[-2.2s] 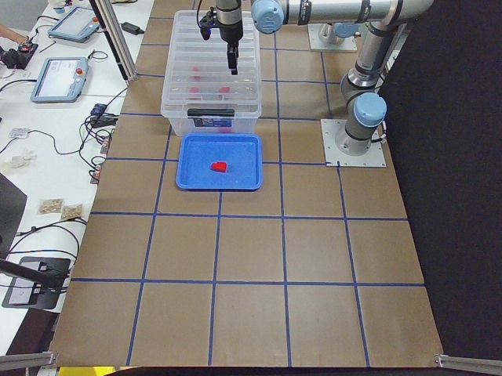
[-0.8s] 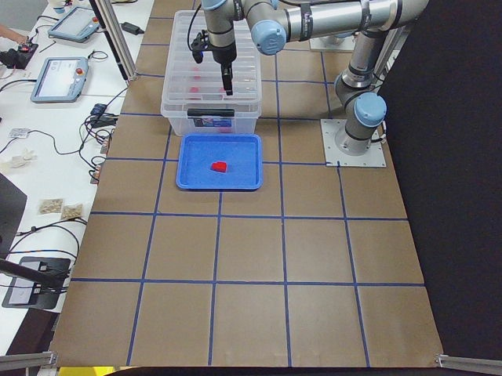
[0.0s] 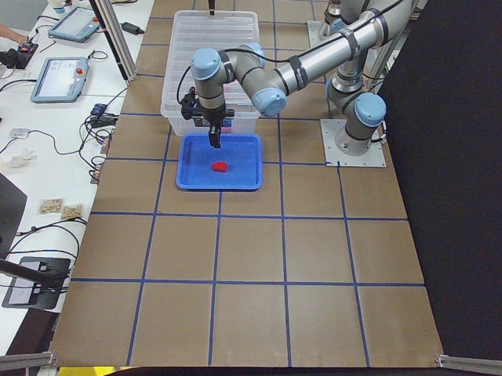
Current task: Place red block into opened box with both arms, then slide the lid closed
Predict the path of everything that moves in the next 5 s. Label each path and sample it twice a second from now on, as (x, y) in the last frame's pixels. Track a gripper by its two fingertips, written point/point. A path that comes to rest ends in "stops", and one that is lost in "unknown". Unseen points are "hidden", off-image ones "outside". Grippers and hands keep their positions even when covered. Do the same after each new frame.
red block: (219, 166) (219, 166) (219, 166) (218, 166) (216, 163) (208, 135) (201, 108) (201, 97) (205, 98) (209, 98) hidden
clear ribbed plastic lid: (213, 62) (213, 48) (214, 34) (215, 29) stops
robot's left gripper: (218, 150)/(221, 130) (222, 167)/(225, 147) (225, 174)/(228, 155) (225, 177)/(227, 160) (224, 172)/(225, 166) (213, 157)/(214, 151) (205, 123)/(206, 117) (206, 88)/(207, 83) (212, 94)/(212, 89) (216, 104)/(217, 100) (217, 113)/(217, 108)
robot's right gripper: (212, 16)/(212, 5) (212, 10)/outside (213, 1)/outside outside outside outside outside outside outside stops

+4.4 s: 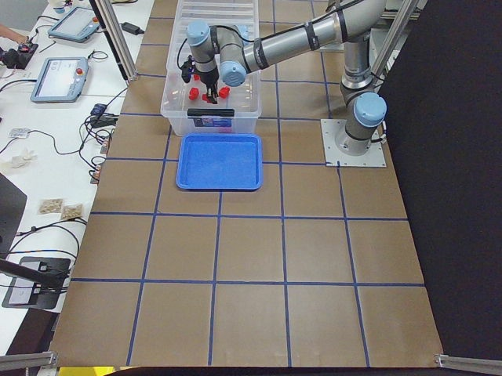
robot's left gripper: (216, 103)/(216, 98) (217, 112)/(217, 107) (218, 117)/(218, 113) (221, 119)/(221, 115) (221, 120)/(221, 113) (214, 113)/(215, 101) (206, 93)/(208, 76) (213, 77)/(215, 60) (223, 77)/(225, 60) stops

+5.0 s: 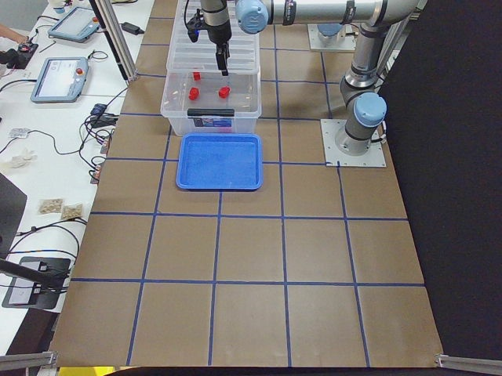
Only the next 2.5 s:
clear ribbed plastic lid: (215, 27) (214, 38) (214, 49) (213, 56) (213, 59) (213, 62)
robot's right gripper: outside (223, 1)/outside (222, 8)/outside (222, 13)/(223, 4) (219, 10)/(221, 1) outside

